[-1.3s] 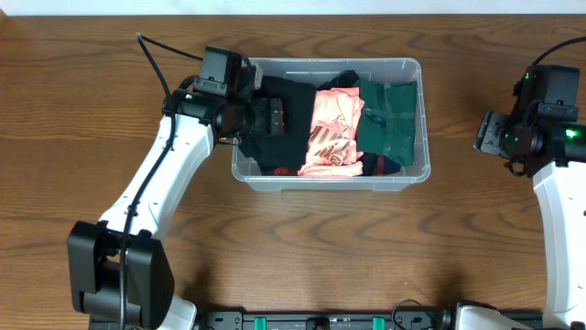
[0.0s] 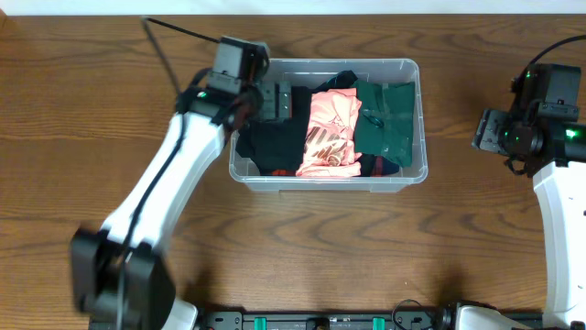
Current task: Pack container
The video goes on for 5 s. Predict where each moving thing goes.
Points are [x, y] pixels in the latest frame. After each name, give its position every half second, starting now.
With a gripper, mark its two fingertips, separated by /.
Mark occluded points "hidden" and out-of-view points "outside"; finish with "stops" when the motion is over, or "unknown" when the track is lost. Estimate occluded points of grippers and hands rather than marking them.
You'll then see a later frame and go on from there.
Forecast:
robot's left gripper: [244, 93]/[288, 94] [151, 99]/[201, 89] [125, 131]/[180, 119] [124, 226]/[180, 216] [130, 250]/[185, 241] [130, 251]/[185, 241] [130, 251]/[185, 241] [130, 251]/[185, 241] [129, 250]/[184, 239] [144, 212]/[191, 200] [142, 197]/[188, 186]
robot's right gripper: [484, 130]/[521, 139] [421, 91]/[473, 85] [431, 130]/[488, 124] [443, 215]/[498, 218] [441, 232]/[495, 236] [436, 208]/[489, 209] [422, 184]/[473, 182] stops

